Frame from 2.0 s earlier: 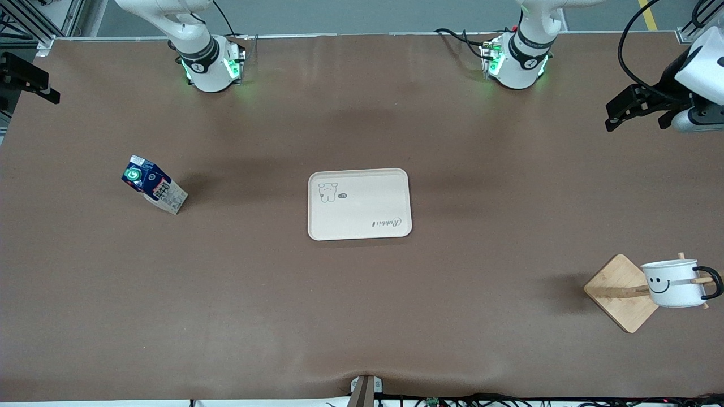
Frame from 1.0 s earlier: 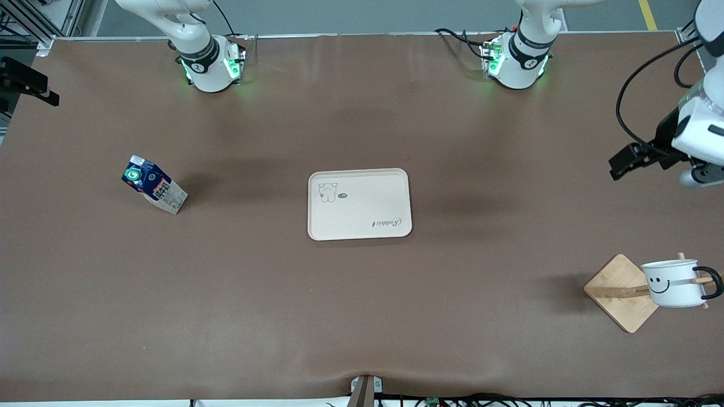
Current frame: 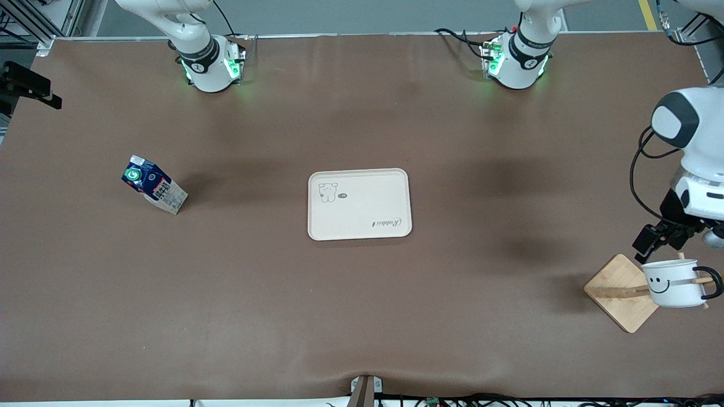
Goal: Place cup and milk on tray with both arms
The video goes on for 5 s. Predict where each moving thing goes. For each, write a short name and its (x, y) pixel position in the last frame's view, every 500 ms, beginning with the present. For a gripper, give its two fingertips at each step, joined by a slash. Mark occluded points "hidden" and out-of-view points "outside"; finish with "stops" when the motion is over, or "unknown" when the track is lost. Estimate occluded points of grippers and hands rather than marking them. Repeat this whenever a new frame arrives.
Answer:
white smiley mug: (677, 283) (677, 283) (672, 285) (663, 289) (630, 281) (565, 257) (477, 224) hidden hidden hidden hidden
robot's left gripper: (643, 261)/(675, 248) (641, 275)/(668, 265) (648, 280)/(654, 278) (645, 282)/(648, 281) (620, 271)/(624, 271) (541, 243)/(544, 243) (457, 207)/(460, 206) (406, 187)/(408, 187) (374, 174)/(377, 173) (376, 172)/(378, 171) (372, 169)/(379, 167)
robot's right gripper: (12, 109)/(59, 104) (13, 110)/(60, 105) (11, 111)/(57, 107) (14, 115)/(60, 110) (18, 119)/(64, 115) (16, 119)/(62, 115) (14, 118)/(60, 115) (24, 122)/(68, 119) (37, 133)/(79, 132) (62, 150)/(100, 155) (88, 163)/(122, 173)

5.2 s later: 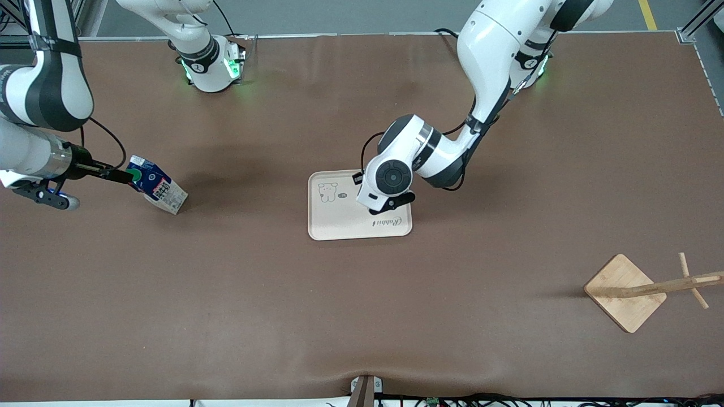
blue and white milk carton: (155, 185) (155, 185) (155, 185) (155, 184) (163, 178) (218, 172) (274, 165) (307, 174) (324, 184) stops
robot's left gripper: (367, 172)/(381, 167) (377, 182)/(408, 170) (461, 196)/(497, 177) (545, 206)/(584, 186) (602, 193)/(648, 180) (641, 160)/(689, 149) (644, 147)/(693, 136) (635, 148)/(684, 138) (629, 151)/(678, 142) stops
robot's right gripper: (98, 167)/(129, 178) (111, 166)/(140, 180) (121, 169)/(149, 182) (130, 170)/(156, 183) (129, 163)/(151, 173) (171, 150)/(196, 154) (252, 157)/(278, 155) (290, 174)/(314, 172) (307, 181)/(331, 179) (304, 185)/(336, 183) (303, 187)/(336, 185)

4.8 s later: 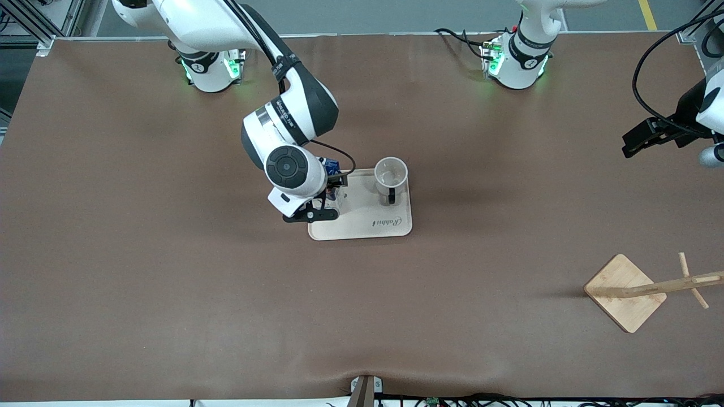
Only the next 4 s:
robot's left gripper: (627, 154)/(675, 144) (625, 154)/(674, 144) (619, 153)/(668, 145) (619, 152)/(667, 144) (617, 145)/(665, 137) (609, 135)/(656, 127) stops
robot's right gripper: (304, 186)/(336, 184) (299, 183)/(333, 181) (241, 167)/(281, 168) (143, 157)/(186, 167) (53, 145)/(100, 154) (24, 124)/(71, 130) (6, 119)/(55, 122) (13, 118)/(61, 121) (18, 118)/(66, 120)

